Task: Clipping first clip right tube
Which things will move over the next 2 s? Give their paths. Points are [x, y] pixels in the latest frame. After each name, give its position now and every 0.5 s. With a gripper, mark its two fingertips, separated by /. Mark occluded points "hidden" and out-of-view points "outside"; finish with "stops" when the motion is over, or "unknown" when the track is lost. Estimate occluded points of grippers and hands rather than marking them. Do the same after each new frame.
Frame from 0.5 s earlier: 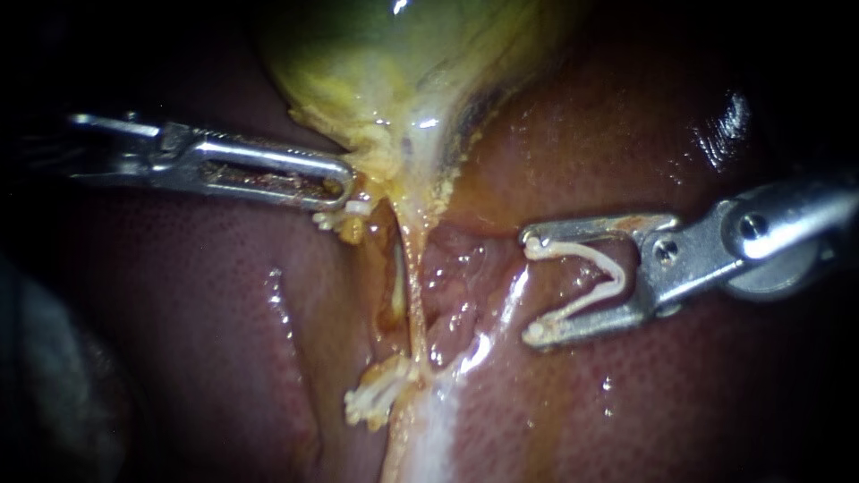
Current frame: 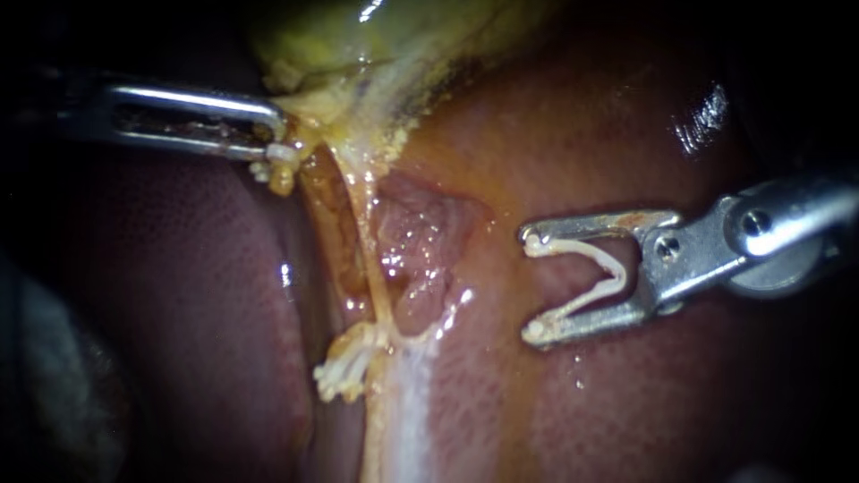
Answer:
white surgical clip: [577, 284] [489, 290] [408, 315] [380, 340] [378, 362]
right gripper: [523, 236]/[526, 335] [442, 246]/[432, 337] [376, 275]/[355, 363] [336, 305]/[323, 389] [326, 334]/[319, 408]

